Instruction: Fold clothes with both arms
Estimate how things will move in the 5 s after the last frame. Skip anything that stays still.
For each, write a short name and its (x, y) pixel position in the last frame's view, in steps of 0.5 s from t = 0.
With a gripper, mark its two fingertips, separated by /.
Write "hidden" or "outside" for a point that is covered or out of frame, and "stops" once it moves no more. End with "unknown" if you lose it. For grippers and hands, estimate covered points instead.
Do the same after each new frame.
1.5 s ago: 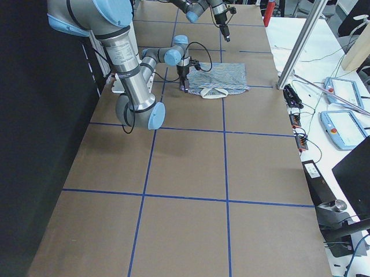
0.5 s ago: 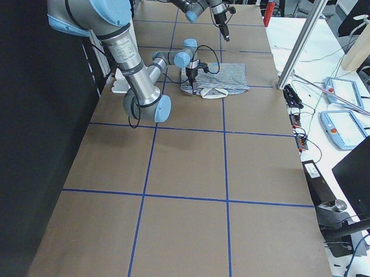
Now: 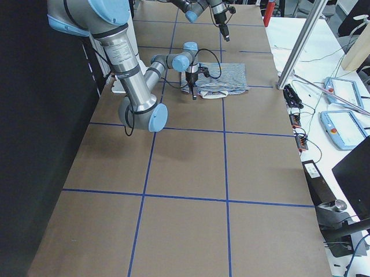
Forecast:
robot's left gripper: (226, 41)/(228, 42) (226, 40)/(228, 41) (226, 40)/(228, 41) (226, 40)/(228, 41) (226, 40)/(228, 41) (226, 40)/(228, 41) (223, 40)/(226, 41) (199, 49)/(202, 50) (184, 59)/(187, 62) (180, 63)/(182, 66) (181, 64)/(181, 64)
robot's right gripper: (191, 93)/(194, 100) (191, 84)/(190, 92) (189, 83)/(183, 89) (190, 84)/(184, 90) (191, 86)/(186, 91) (187, 88)/(186, 89) (186, 87)/(185, 87) (184, 86)/(184, 86) stops

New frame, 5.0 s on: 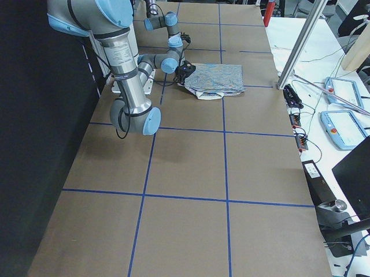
striped shirt: (212, 80) (214, 81) (215, 82) (218, 83) (220, 84) stops
robot's left gripper: (181, 64)/(181, 64) (180, 56)/(180, 56) (204, 52)/(204, 52) (222, 58)/(222, 58) (242, 58)/(243, 59) (240, 51)/(241, 54) (220, 67)/(220, 68) (220, 76)/(220, 76) (239, 69)/(239, 69) (246, 61)/(246, 61) (230, 65)/(230, 65)
robot's right gripper: (183, 85)/(183, 85) (180, 80)/(179, 80) (202, 75)/(202, 76) (224, 81)/(224, 82) (243, 84)/(239, 88) (251, 80)/(243, 89) (245, 80)/(238, 90) (242, 80)/(235, 91) (234, 83)/(227, 94) (228, 79)/(221, 89) (227, 78)/(220, 88)

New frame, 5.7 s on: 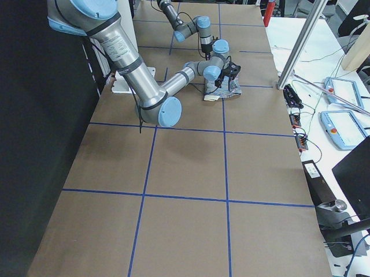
robot's left gripper: (210, 69)/(210, 69) (209, 68)/(209, 68) (209, 64)/(209, 64) (215, 53)/(215, 53) (225, 29)/(225, 29) (230, 6)/(230, 6) outside outside outside/(207, 1) outside/(205, 3) outside/(205, 3)
robot's right gripper: (227, 77)/(220, 87) (227, 77)/(220, 87) (228, 77)/(221, 87) (230, 79)/(223, 89) (238, 99)/(231, 111) (232, 133)/(230, 149) (212, 156)/(214, 174) (201, 158)/(203, 176) stops

